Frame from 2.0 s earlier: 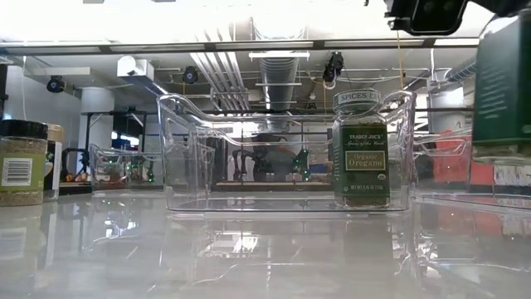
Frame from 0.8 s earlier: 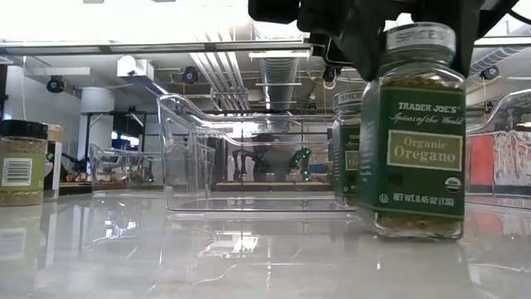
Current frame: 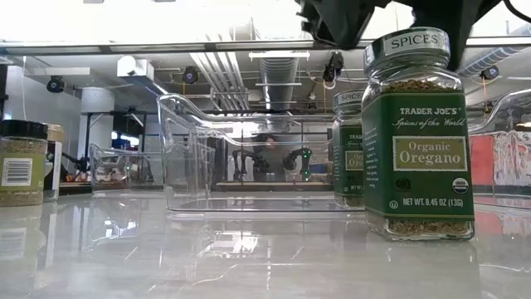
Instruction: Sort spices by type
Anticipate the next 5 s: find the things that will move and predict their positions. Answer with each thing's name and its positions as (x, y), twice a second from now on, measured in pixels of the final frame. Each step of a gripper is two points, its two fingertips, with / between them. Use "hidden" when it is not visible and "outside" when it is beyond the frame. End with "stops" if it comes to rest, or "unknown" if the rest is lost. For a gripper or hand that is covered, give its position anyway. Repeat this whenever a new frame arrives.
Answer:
green-labeled oregano jar: (417, 136) (417, 136) (417, 136) (417, 136) (349, 96) (281, 56) (257, 55) (292, 113) (300, 143) (300, 149) (302, 150)
robot's right gripper: (345, 66)/(439, 93) (353, 53)/(370, 108) (398, 41)/(371, 98) (411, 63)/(378, 108) (416, 100)/(387, 125) (299, 3)/(303, 43) (273, 46)/(279, 61) (291, 106)/(294, 113) (297, 128)/(297, 132) (299, 137)/(298, 140) (302, 133)/(302, 140)

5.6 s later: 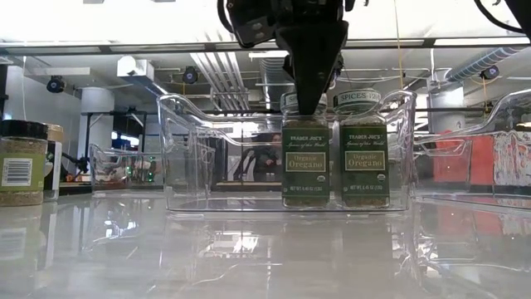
robot's left gripper: outside outside outside outside outside outside outside outside (55, 39)/(68, 16) (35, 71)/(63, 52) (42, 79)/(49, 57)
robot's right gripper: (305, 133)/(305, 140) (316, 134)/(314, 140) (319, 135)/(312, 140) (321, 134)/(311, 141) (296, 98)/(289, 115) (187, 0)/(211, 42) outside/(207, 16) outside outside outside outside

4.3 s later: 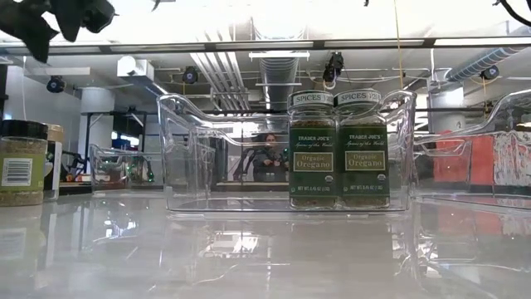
black-lidded spice jar with lime label: (22, 163) (22, 163) (22, 163) (22, 163) (22, 163) (22, 163) (22, 163) (28, 163) (71, 117) (116, 68) (139, 50)
robot's left gripper: (40, 62)/(66, 44) (42, 73)/(61, 52) (68, 80)/(39, 57) (65, 95)/(8, 80) (54, 113)/outside (49, 137)/outside (49, 148)/outside (50, 149)/(7, 145) (73, 126)/(39, 121) (125, 47)/(107, 38) (137, 30)/(138, 21)

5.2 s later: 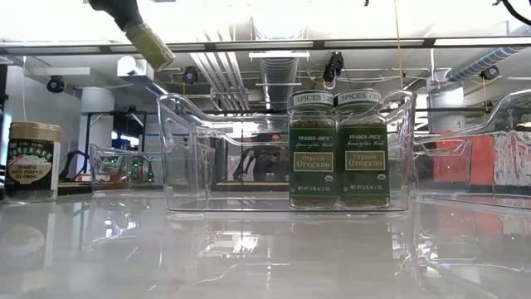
black-lidded spice jar with lime label: (148, 43) (142, 75) (139, 106) (148, 132) (165, 148) (175, 160) (181, 169) stops
robot's left gripper: (137, 33)/(139, 24) (129, 53)/(141, 46) (127, 98)/(142, 96) (135, 123)/(153, 123) (155, 134)/(172, 135) (169, 143)/(184, 144) (174, 154)/(187, 155) (177, 158)/(190, 159) (180, 153)/(196, 153) (177, 139)/(194, 141) (184, 135)/(202, 131)

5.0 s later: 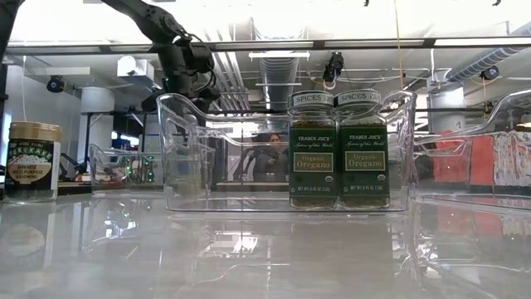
robot's left gripper: (184, 135)/(202, 131) (181, 137)/(191, 135) (185, 150)/(185, 150) (187, 153)/(187, 153) (184, 155)/(184, 155) (179, 155)/(179, 155) (183, 140)/(183, 140) (198, 66)/(198, 66) (182, 22)/(182, 22) (163, 17)/(163, 17) outside

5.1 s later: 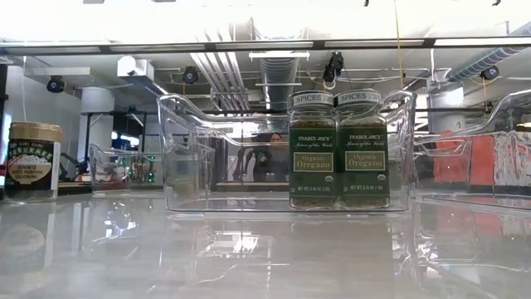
gold-lidded Japanese seasoning jar: (33, 162) (33, 162) (33, 162) (33, 162) (33, 162) (33, 162) (33, 162) (32, 162) (46, 150) (119, 93) (201, 62)
robot's left gripper: outside outside (56, 43)/(64, 26) (65, 60)/(71, 46) (64, 90)/(70, 84) (51, 111)/(54, 108) (25, 127)/(24, 128) (31, 145)/(30, 147) (27, 147)/(26, 148) (107, 94)/(115, 85) (191, 57)/(203, 43)

